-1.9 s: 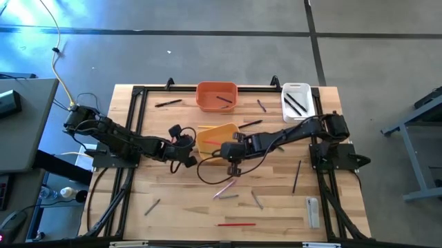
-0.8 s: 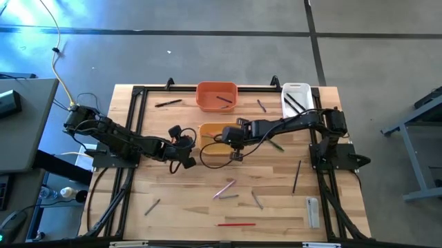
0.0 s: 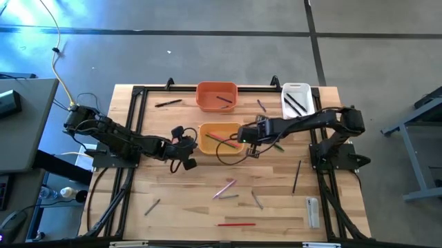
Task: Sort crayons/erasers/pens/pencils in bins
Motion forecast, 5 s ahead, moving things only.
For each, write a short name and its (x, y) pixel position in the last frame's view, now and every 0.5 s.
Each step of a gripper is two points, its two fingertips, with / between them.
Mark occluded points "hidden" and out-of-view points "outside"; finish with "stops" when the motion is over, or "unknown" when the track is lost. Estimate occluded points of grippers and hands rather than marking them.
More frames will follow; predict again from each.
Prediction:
robot's left gripper: (198, 145)/(198, 145) (200, 148)/(200, 148) (198, 151)/(198, 151) (195, 152)/(195, 152) (190, 157)/(190, 157) (195, 154)/(195, 154) (208, 161)/(208, 161) (210, 168)/(210, 168) (202, 145)/(202, 145) (201, 141)/(201, 141) (200, 136)/(200, 136)
robot's right gripper: (252, 137)/(252, 136) (244, 143)/(244, 143) (242, 150)/(242, 150) (241, 149)/(241, 149) (241, 147)/(241, 147) (258, 144)/(258, 144) (268, 144)/(270, 142) (259, 137)/(262, 131) (256, 132)/(258, 126) (252, 132)/(252, 125) (255, 126)/(255, 120)

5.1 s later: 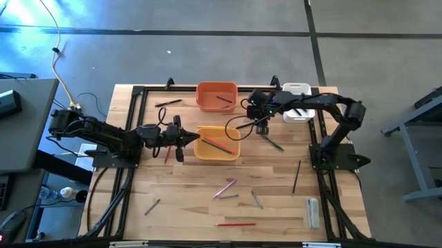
purple crayon: hidden hidden hidden (262, 105) (262, 105) hidden hidden hidden hidden (227, 98) (227, 98)
robot's left gripper: (200, 136)/(200, 136) (200, 136)/(200, 136) (200, 133)/(200, 133) (199, 132)/(199, 132) (199, 132)/(199, 132) (199, 130)/(199, 130) (198, 127)/(198, 127) (198, 127)/(198, 127) (193, 126)/(193, 126) (190, 123)/(190, 123) (195, 122)/(196, 124)
robot's right gripper: (255, 124)/(255, 119) (254, 124)/(254, 119) (261, 111)/(263, 107) (260, 108)/(264, 105) (261, 107)/(261, 106) (255, 98)/(256, 97) (226, 95)/(226, 94) (223, 98)/(223, 98) (224, 96)/(226, 93) (233, 97)/(233, 97) (238, 94)/(238, 94)

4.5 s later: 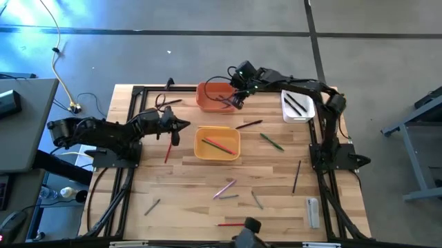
yellow pencil: (213, 127) (213, 127) (213, 127) (214, 126) (214, 125) (213, 123) (212, 122) (211, 121) (210, 121) stops
robot's left gripper: (190, 123)/(190, 123) (195, 122)/(196, 124) (198, 123)/(199, 128) (200, 125)/(200, 128) (199, 127)/(199, 127) (198, 123)/(198, 123) (195, 119)/(195, 120) (200, 115)/(200, 119) (198, 118)/(198, 120) (196, 123)/(196, 123) (191, 127)/(191, 127)

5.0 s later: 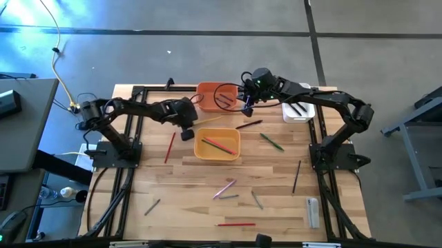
yellow pencil: (207, 121) (195, 128) (183, 136) (182, 136) (182, 136) (189, 127) (185, 122) (182, 116) (182, 118) (184, 121) (185, 125)
robot's left gripper: (191, 127)/(191, 127) (177, 137)/(177, 137) (179, 135)/(180, 139) (180, 136)/(180, 139) (180, 136)/(180, 136) (177, 130)/(177, 130) (177, 133)/(177, 133) (181, 118)/(181, 120) (184, 113)/(185, 118) (183, 119)/(183, 120) (184, 126)/(184, 126)

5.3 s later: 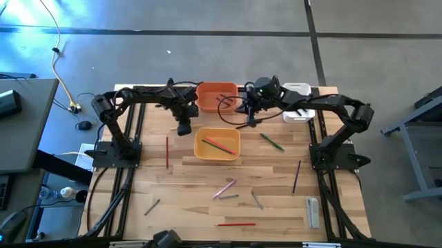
yellow pencil: (186, 127) (190, 126) (194, 124) (197, 123) (197, 123) (196, 123) (192, 126) (182, 145) (181, 160) (185, 173) (195, 176)
robot's left gripper: (189, 126)/(189, 126) (193, 125)/(193, 125) (196, 125)/(196, 125) (204, 125)/(204, 125) (188, 122)/(188, 122) (186, 122)/(187, 126) (185, 129)/(185, 129) (174, 150)/(174, 150) (173, 166)/(173, 166) (171, 182)/(171, 182) (184, 186)/(184, 186)
robot's right gripper: (235, 112)/(235, 112) (233, 117)/(233, 117) (234, 118)/(234, 118) (234, 120)/(234, 120) (238, 123)/(238, 123) (237, 122)/(237, 122) (237, 122)/(237, 122) (237, 123)/(237, 123) (237, 122)/(237, 122) (237, 123)/(237, 123) (236, 146)/(236, 146)

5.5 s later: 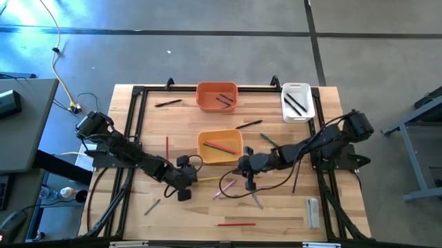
yellow pencil: (205, 180) (209, 175) (210, 175) (211, 172) (212, 174) (212, 179) (211, 179) (211, 180) (210, 179) (210, 171) (211, 147)
robot's left gripper: (197, 180)/(197, 180) (195, 189)/(195, 189) (192, 193)/(192, 193) (195, 188)/(195, 189) (194, 177)/(194, 184) (193, 175)/(193, 182) (194, 178)/(195, 184) (196, 181)/(196, 183) (193, 175)/(193, 183) (188, 167)/(188, 175) (188, 164)/(188, 164)
robot's right gripper: (233, 173)/(233, 173) (231, 179)/(231, 174) (230, 175)/(230, 170) (231, 172)/(231, 172) (231, 174)/(231, 174) (230, 179)/(230, 179) (228, 178)/(228, 178) (228, 180)/(228, 180) (228, 181)/(228, 181) (231, 170)/(231, 170) (230, 148)/(230, 148)

